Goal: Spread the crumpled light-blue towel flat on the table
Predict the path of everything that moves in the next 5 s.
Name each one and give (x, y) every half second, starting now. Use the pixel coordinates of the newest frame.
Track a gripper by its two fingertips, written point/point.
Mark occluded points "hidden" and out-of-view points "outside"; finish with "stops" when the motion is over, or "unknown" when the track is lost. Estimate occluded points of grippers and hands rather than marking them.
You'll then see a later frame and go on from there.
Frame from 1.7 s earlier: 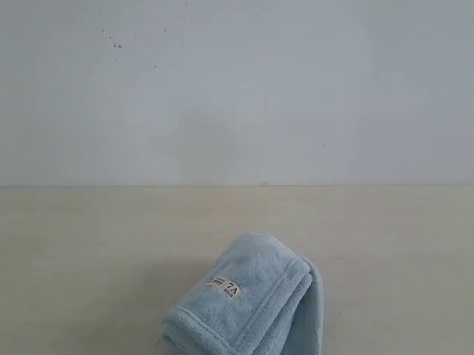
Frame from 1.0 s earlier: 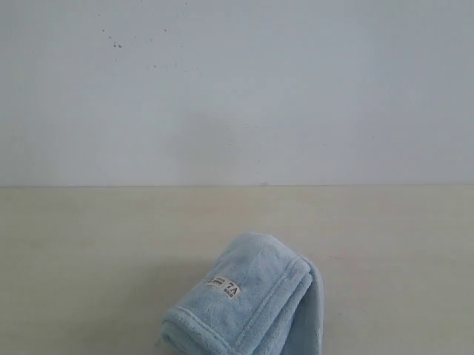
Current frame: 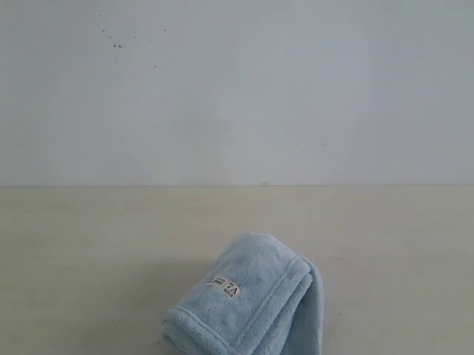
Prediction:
light-blue towel: (250, 305) (250, 305) (250, 305) (250, 305) (250, 305) (250, 305) (250, 305) (250, 305) (246, 304) (243, 300) (265, 288)
robot's left gripper: outside outside outside (19, 304)/(22, 306) (63, 251)/(66, 253) (85, 277)/(88, 278) stops
robot's right gripper: outside (459, 209)/(461, 209) outside (386, 345)/(388, 344) (345, 339)/(346, 339) (303, 347)/(330, 340) (307, 347)/(318, 346) (302, 354)/(312, 353) (299, 351)/(300, 351) (272, 267)/(272, 267) (265, 169)/(265, 169)

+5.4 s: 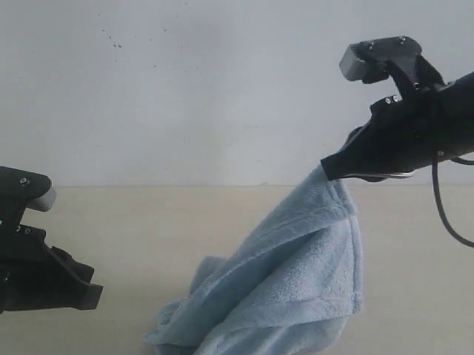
light-blue towel: (281, 287) (320, 303) (320, 305) (320, 305) (319, 306) (305, 295) (300, 274) (333, 270) (337, 281) (333, 287) (344, 271)
robot's left gripper: (85, 276)/(88, 277) (86, 276)/(89, 277) (97, 264)/(100, 264) (101, 276)/(104, 276) (103, 275)/(106, 276) (103, 275)/(106, 275) (103, 275)/(106, 275) (103, 275)/(106, 275) (142, 310)/(144, 311) (225, 347)/(226, 350) (223, 337)/(224, 339)
robot's right gripper: (332, 167)/(333, 167) (405, 221)/(406, 221) (362, 226)/(401, 216) (243, 326)/(260, 280) (238, 329)/(252, 283) (250, 299)/(250, 298) (326, 133)/(327, 133) (462, 146)/(462, 145) outside outside outside

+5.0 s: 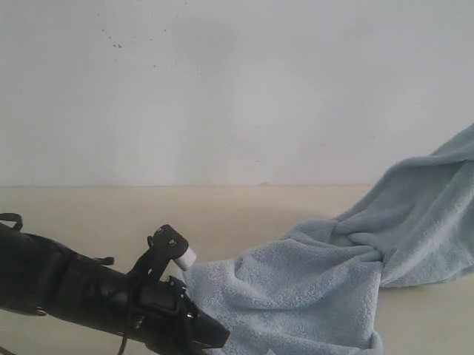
light-blue towel: (344, 271) (335, 285) (334, 285) (325, 283) (315, 281) (315, 281) (321, 278) (324, 292) (324, 296) (324, 292) (324, 291)
robot's left gripper: (223, 337)/(224, 339) (207, 343)/(208, 345) (225, 352)/(226, 354) (182, 334)/(184, 336) (170, 229)/(172, 230) (178, 214)/(180, 215) (167, 209)/(169, 210) (157, 214)/(159, 215) (164, 257)/(166, 258) (196, 300)/(197, 301) (201, 331)/(202, 332)
robot's right gripper: outside outside (473, 159)/outside outside (427, 243)/(452, 240) (436, 268)/(438, 268) outside outside outside outside outside

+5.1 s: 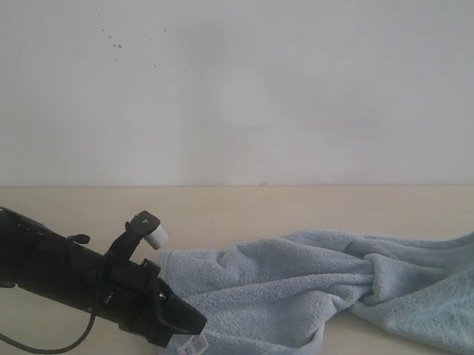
robot's left gripper: (202, 324)/(204, 326) (215, 327)/(216, 329) outside outside outside outside outside outside outside outside outside
robot's right gripper: outside outside (453, 136)/outside outside outside outside outside (465, 218)/outside (461, 212)/outside (461, 210)/outside (462, 207)/outside

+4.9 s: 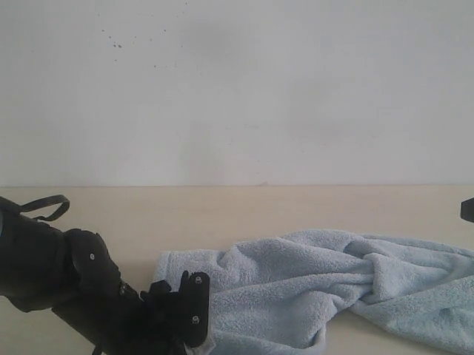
light-blue towel: (324, 291) (324, 291) (337, 278) (299, 267) (292, 265) (293, 266) (294, 269) (295, 270) (295, 268) (293, 257) (289, 239)
robot's left gripper: outside outside (167, 222)/(168, 225) (100, 168)/(102, 170) (97, 163)/(100, 164) (97, 163)/(100, 165) (103, 175)/(105, 177) (104, 177)/(106, 179) (104, 177)/(106, 179) (104, 177)/(106, 179) (99, 169)/(102, 171)
robot's right gripper: (461, 209)/outside (462, 205)/outside outside outside outside outside outside outside outside outside outside

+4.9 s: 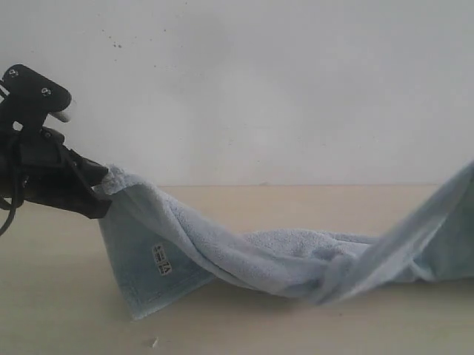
light-blue towel: (293, 248) (276, 206) (263, 248) (266, 260) (268, 272) (267, 284) stops
robot's left gripper: (101, 173)/(104, 175) (71, 157)/(74, 159) (65, 178)/(69, 179) (83, 29)/(86, 30) (63, 196)/(66, 197) (31, 282)/(34, 283) (21, 324)/(24, 325) (1, 335)/(45, 352) (89, 238)/(92, 238) (148, 236)/(149, 237) (140, 258)/(143, 259)

